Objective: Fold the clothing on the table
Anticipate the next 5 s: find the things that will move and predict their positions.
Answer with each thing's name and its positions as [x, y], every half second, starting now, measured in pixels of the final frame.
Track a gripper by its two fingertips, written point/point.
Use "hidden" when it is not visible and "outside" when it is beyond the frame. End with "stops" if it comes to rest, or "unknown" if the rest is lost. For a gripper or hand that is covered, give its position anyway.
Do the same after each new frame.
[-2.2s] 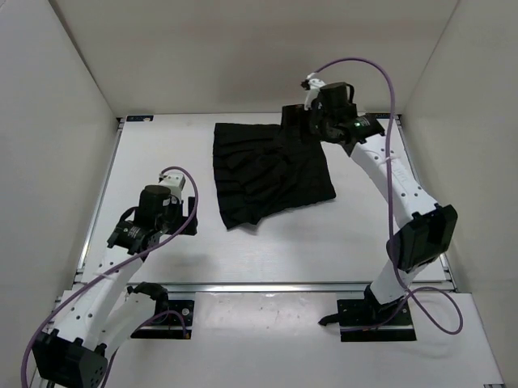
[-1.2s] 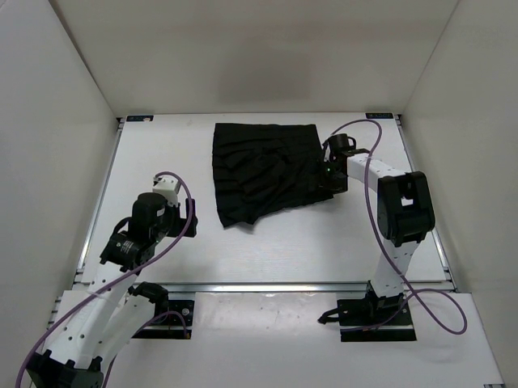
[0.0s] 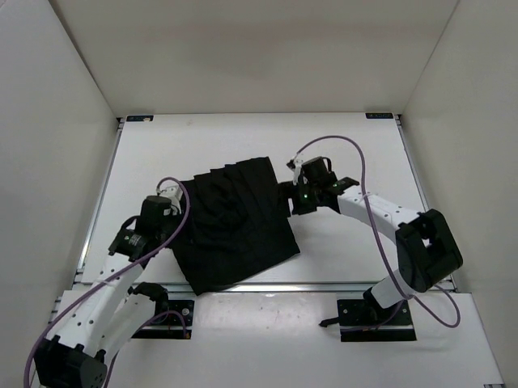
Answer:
black pleated skirt: [227, 222] [234, 214] [251, 196] [260, 186] [262, 187] [264, 189] [265, 189] [270, 159] [264, 171] [259, 160] [256, 158]
robot's left gripper: [187, 238]/[204, 236] [205, 257]/[217, 252] [215, 201]/[231, 197] [191, 225]/[210, 218] [194, 225]/[212, 219] [192, 221]/[210, 214] [206, 227]/[221, 220] [208, 161]/[208, 161] [195, 105]/[195, 105] [201, 104]/[202, 103] [204, 237]/[216, 229]
robot's right gripper: [276, 217]/[290, 213] [289, 242]/[293, 241] [297, 232]/[297, 232] [294, 224]/[303, 223] [298, 225]/[299, 225] [305, 220]/[305, 220] [302, 219]/[302, 219] [318, 165]/[318, 165] [324, 122]/[324, 122] [322, 100]/[322, 100] [305, 216]/[314, 221]

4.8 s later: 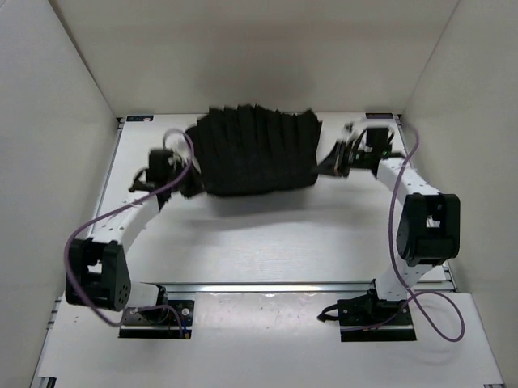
black pleated skirt: [256, 150] [255, 170] [255, 189] [256, 204] [260, 212] [265, 219] [267, 218] [267, 214] [268, 210] stops
robot's left gripper: [213, 186]/[214, 186] [200, 232]/[213, 225] [196, 253]/[210, 245] [199, 251]/[214, 244] [211, 250]/[211, 250] [204, 235]/[204, 235] [206, 211]/[206, 211] [207, 170]/[216, 164] [196, 209]/[210, 201] [205, 221]/[206, 220] [206, 225]/[207, 224]
robot's right gripper: [312, 171]/[312, 171] [313, 213]/[325, 217] [309, 234]/[321, 236] [309, 243]/[309, 243] [311, 245]/[311, 245] [323, 249]/[323, 249] [326, 226]/[326, 226] [322, 178]/[334, 186] [326, 206]/[338, 211] [324, 232]/[338, 240] [324, 240]/[324, 240]

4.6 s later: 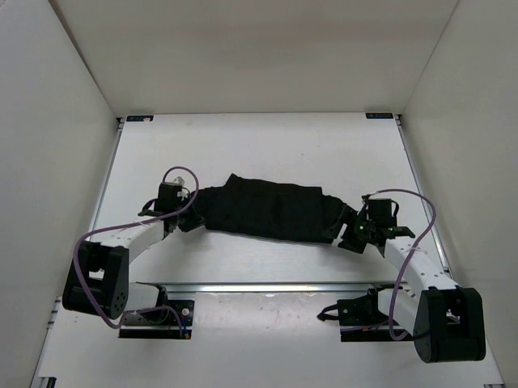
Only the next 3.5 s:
black pleated skirt: [270, 210] [271, 207] [272, 204] [270, 203] [266, 203] stops
robot's left gripper: [206, 221]/[206, 220] [207, 225]/[208, 225] [247, 225]/[247, 225] [246, 225]/[247, 224] [243, 226]/[243, 226] [231, 222]/[239, 216] [235, 208]/[243, 203] [243, 221]/[254, 215]
robot's right gripper: [323, 235]/[337, 243] [325, 238]/[325, 238] [350, 191]/[350, 191] [267, 193]/[267, 193] [244, 216]/[245, 216] [256, 195]/[258, 195] [296, 203]/[296, 203] [312, 200]/[312, 200]

